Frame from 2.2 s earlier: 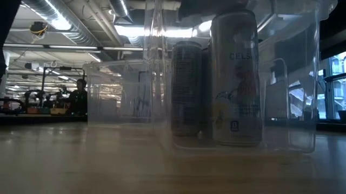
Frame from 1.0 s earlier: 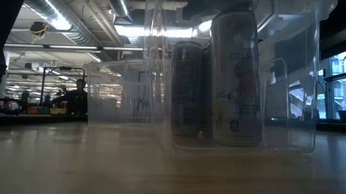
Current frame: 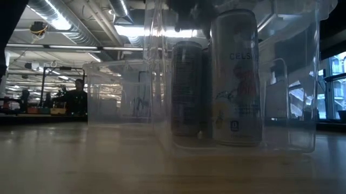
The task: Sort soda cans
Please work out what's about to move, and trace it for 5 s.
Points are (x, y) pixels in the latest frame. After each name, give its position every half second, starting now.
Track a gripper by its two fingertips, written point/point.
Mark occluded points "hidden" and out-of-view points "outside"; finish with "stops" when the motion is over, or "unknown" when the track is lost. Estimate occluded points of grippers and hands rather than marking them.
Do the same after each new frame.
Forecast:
robot's left gripper: (208, 26)/(219, 13) (210, 54)/(223, 45) (221, 58)/(236, 52) (227, 76)/(242, 72) (229, 84)/(244, 81) (223, 86)/(239, 80) (221, 87)/(237, 82) (225, 92)/(240, 91) (226, 93)/(240, 92) (224, 96)/(241, 95) (224, 72)/(241, 68)
robot's right gripper: outside (276, 1)/(276, 1) (276, 8)/(276, 8) (276, 8)/(276, 8) (276, 8)/(276, 8) (276, 9)/(276, 9) stops

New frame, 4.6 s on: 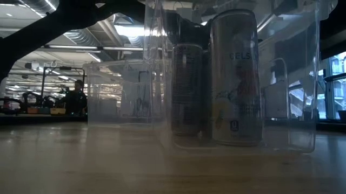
robot's left gripper: (225, 95)/(241, 95) (221, 60)/(237, 55) (174, 11)/(185, 1) (156, 23)/(166, 17) (172, 58)/(180, 55) (178, 75)/(182, 74) (180, 87)/(183, 86) (181, 94)/(184, 93) (183, 95)/(186, 94) (181, 98)/(184, 96) (184, 98)/(187, 97)

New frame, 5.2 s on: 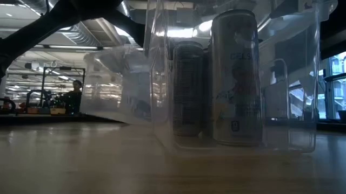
empty clear plastic bin: (126, 86) (115, 90) (113, 92) stops
robot's left gripper: (184, 99)/(188, 98) (184, 99)/(187, 98) (183, 82)/(187, 82) (184, 55)/(189, 55) (197, 47)/(203, 44) (199, 64)/(205, 61) (201, 71)/(207, 69) (201, 86)/(209, 84) (202, 87)/(210, 86) (201, 85)/(210, 83) (200, 48)/(208, 42)

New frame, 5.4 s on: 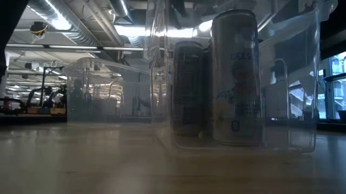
robot's left gripper: (179, 27)/(186, 16) outside outside outside outside outside outside outside outside outside outside

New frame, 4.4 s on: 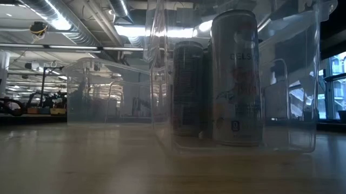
robot's left gripper: outside outside outside outside outside outside outside outside (193, 12)/(203, 10) (197, 35)/(204, 35) (198, 58)/(205, 58)

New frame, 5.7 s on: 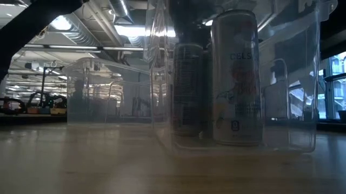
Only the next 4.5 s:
robot's left gripper: (199, 74)/(205, 75) (198, 88)/(205, 90) (199, 92)/(206, 94) (203, 85)/(210, 87) (202, 86)/(208, 88) (202, 89)/(209, 92) (199, 74)/(207, 76) (197, 80)/(205, 82) (197, 88)/(204, 91) (196, 80)/(204, 83)
robot's right gripper: (273, 22)/(273, 22) (272, 25)/(272, 25) stops

